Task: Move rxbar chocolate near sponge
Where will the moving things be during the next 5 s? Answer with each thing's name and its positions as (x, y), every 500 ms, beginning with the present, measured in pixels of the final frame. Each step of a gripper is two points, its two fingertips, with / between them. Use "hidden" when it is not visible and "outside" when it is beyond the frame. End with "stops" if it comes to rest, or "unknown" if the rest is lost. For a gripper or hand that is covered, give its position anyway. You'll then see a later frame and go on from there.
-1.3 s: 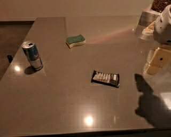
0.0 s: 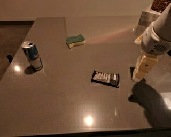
black chocolate rxbar: (106, 79) (106, 79) (106, 79) (106, 79) (106, 79) (105, 75) (101, 64) (97, 48) (96, 37) (96, 35) (95, 39)
robot gripper with beige fingers: (135, 80)/(135, 42) (127, 89)/(124, 52) (119, 92)/(114, 57) (113, 92)/(107, 60) (111, 91)/(106, 68) (110, 82)/(107, 70) (106, 69)/(105, 62) (101, 53)/(101, 46) (98, 43)/(99, 37) (98, 40)/(98, 34) (96, 43)/(97, 37)

